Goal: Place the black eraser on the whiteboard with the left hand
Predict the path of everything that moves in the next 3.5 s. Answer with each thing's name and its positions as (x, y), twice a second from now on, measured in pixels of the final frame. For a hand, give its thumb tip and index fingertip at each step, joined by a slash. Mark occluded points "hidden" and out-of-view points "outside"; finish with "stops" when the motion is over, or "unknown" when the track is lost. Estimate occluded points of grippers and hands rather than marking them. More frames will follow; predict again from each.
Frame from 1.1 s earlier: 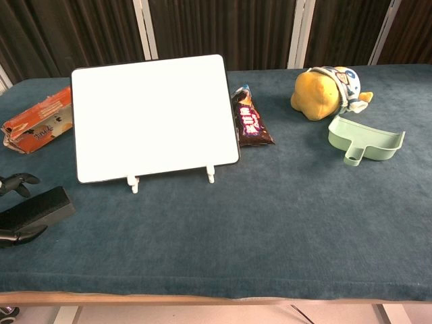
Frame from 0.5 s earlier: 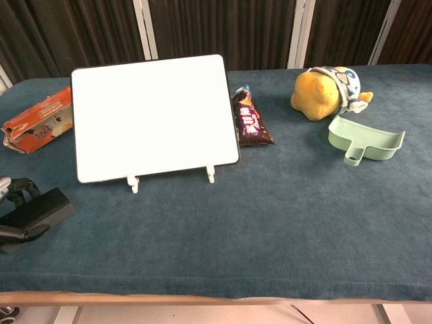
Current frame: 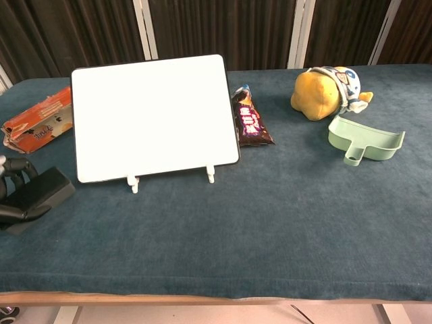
black eraser: (35, 200) (73, 126) (107, 102) (118, 106) (123, 110) (128, 115) stops
left robot hand: (51, 207)/(37, 179) (88, 135)/(70, 106) (121, 111)/(104, 85) (132, 115)/(116, 89) (140, 117)/(124, 89) (149, 114)/(129, 76) (144, 103)/(119, 38) outside

